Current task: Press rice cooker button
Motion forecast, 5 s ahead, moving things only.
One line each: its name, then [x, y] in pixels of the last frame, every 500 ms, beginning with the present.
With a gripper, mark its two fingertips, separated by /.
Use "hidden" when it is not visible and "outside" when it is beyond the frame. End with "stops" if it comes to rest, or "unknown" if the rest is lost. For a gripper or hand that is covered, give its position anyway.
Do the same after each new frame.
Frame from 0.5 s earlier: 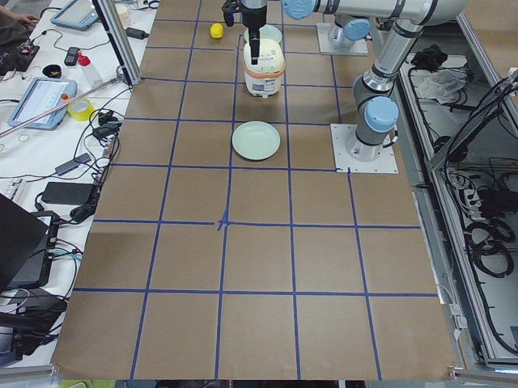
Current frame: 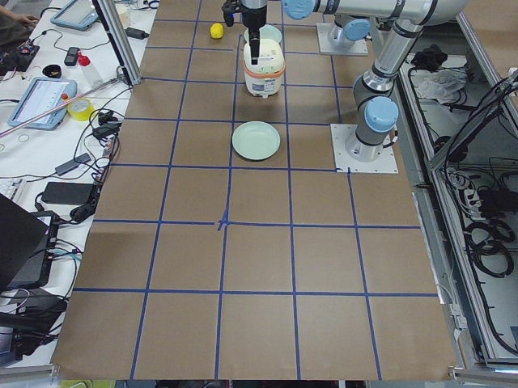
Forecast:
white rice cooker lid: [264, 55] [264, 55] [264, 55] [264, 55] [264, 55] [264, 55] [264, 55] [264, 55] [264, 55] [265, 50] [267, 44]
right gripper: [254, 23]/[254, 21] [254, 23]/[254, 21] [254, 23]/[254, 21] [255, 24]/[255, 22] [259, 28]/[259, 26] [262, 32]/[262, 30] [263, 37]/[263, 36] [265, 42]/[265, 41] [262, 43]/[262, 41] [259, 35]/[259, 33] [256, 27]/[256, 25]

